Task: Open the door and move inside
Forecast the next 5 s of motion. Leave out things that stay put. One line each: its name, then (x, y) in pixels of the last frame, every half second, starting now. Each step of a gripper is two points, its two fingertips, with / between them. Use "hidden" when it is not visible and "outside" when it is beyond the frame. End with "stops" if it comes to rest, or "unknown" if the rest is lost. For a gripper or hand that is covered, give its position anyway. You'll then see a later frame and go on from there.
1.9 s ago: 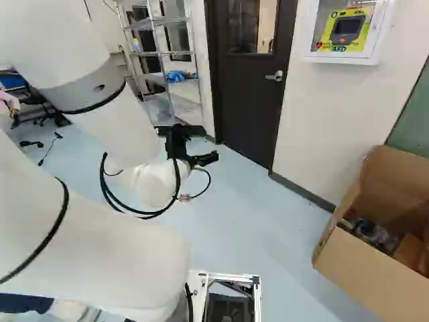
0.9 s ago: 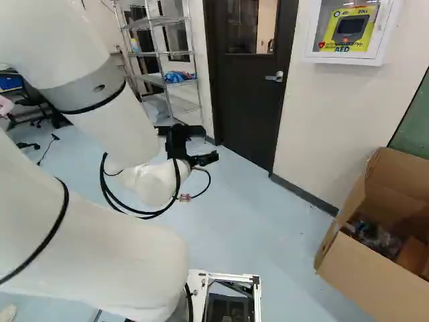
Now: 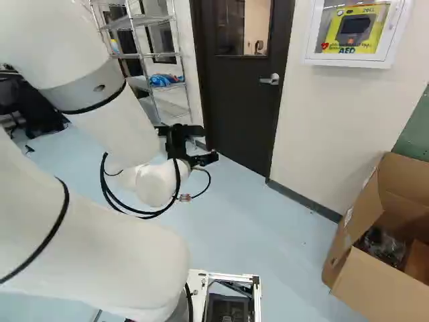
dark door with window and silver lever handle: (241, 82) (221, 84) (207, 86) (206, 89) (201, 92) (187, 95) (173, 97) (156, 99) (143, 101) stops

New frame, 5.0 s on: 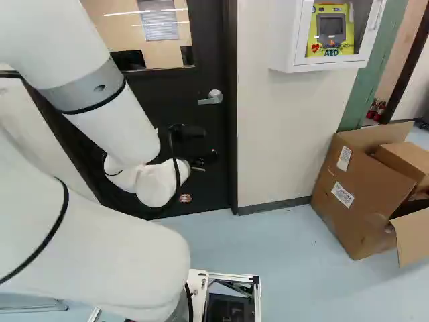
black two-finger gripper: (217, 152)/(219, 158) (217, 146)/(219, 151) (216, 136)/(218, 142) (214, 124)/(216, 129) (212, 112)/(214, 117) (210, 102)/(212, 107) (210, 97)/(212, 101) (209, 95)/(211, 100) (207, 94)/(209, 99) (206, 98)/(208, 103) (208, 105)/(208, 110)

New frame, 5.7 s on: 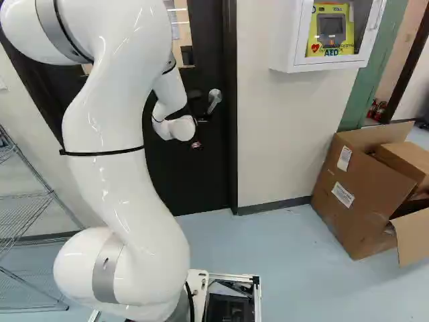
black two-finger gripper: (209, 115)/(208, 119) (212, 119)/(212, 123) (213, 117)/(214, 121) (214, 115)/(215, 119) (215, 113)/(216, 117) (214, 112)/(215, 116) (212, 111)/(213, 115) (210, 112)/(210, 116) (205, 113)/(205, 117) (198, 114)/(199, 118) (194, 113)/(195, 117)

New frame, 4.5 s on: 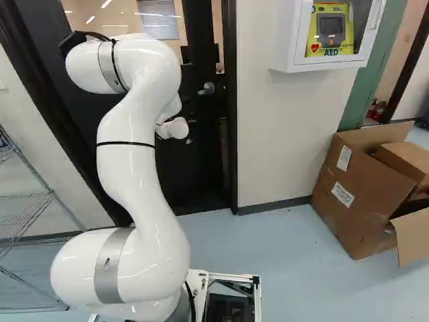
black two-finger gripper: (198, 114)/(199, 118) (194, 113)/(195, 117) (190, 113)/(191, 117) (189, 112)/(190, 116) (188, 112)/(189, 116) (188, 113)/(189, 117) (189, 114)/(190, 118) (192, 116)/(193, 120) (196, 118)/(196, 122) (200, 120)/(201, 124) (205, 123)/(206, 127)

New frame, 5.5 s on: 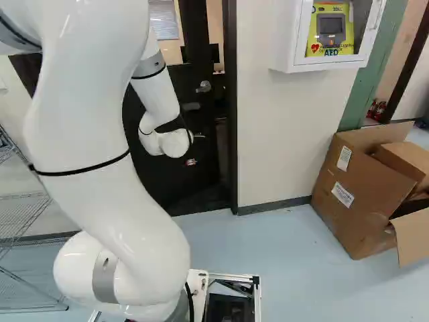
dark door with window and silver lever handle: (139, 95) (139, 95) (139, 95) (139, 95) (139, 95) (143, 96) (148, 97) (159, 99) (167, 101) (165, 104) (162, 107)
black two-finger gripper: (210, 125)/(211, 130) (216, 131)/(217, 136) (221, 136)/(223, 141) (226, 140)/(227, 146) stops

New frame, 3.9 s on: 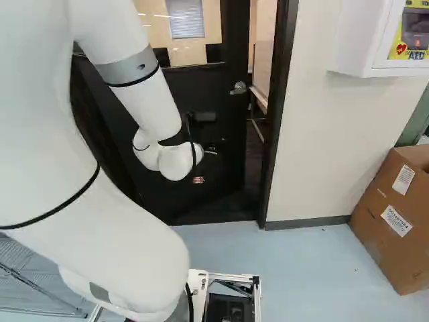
dark door with window and silver lever handle: (168, 101) (165, 104) (163, 107) (162, 111) (163, 115) (164, 115) (164, 115) (164, 115) (163, 115) (160, 114) (157, 113)
black two-finger gripper: (226, 140)/(227, 146) (226, 140)/(227, 146) (226, 140)/(227, 146) (226, 140)/(227, 146) (226, 140)/(227, 146) (226, 140)/(227, 145) (223, 139)/(225, 144) (218, 137)/(219, 142) (212, 135)/(214, 140) (208, 135)/(210, 139) (203, 134)/(205, 139)

